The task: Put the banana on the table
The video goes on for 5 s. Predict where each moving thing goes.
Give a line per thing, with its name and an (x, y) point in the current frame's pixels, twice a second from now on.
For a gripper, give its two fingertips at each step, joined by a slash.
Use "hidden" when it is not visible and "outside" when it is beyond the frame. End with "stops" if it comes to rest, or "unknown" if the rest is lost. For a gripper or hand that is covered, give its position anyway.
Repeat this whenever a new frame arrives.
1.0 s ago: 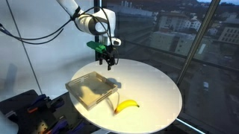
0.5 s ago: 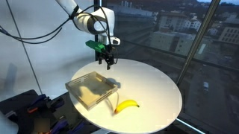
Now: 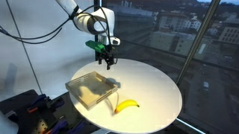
gripper: (108, 70)/(100, 65) (106, 68)/(99, 63) (105, 65)/(97, 61) (101, 62)/(93, 58) (97, 62)/(90, 57) (94, 61)/(87, 56) (91, 59)/(84, 54) (89, 57)/(82, 52) (89, 54)/(81, 49) (89, 51)/(82, 47) (85, 50)/(77, 45)

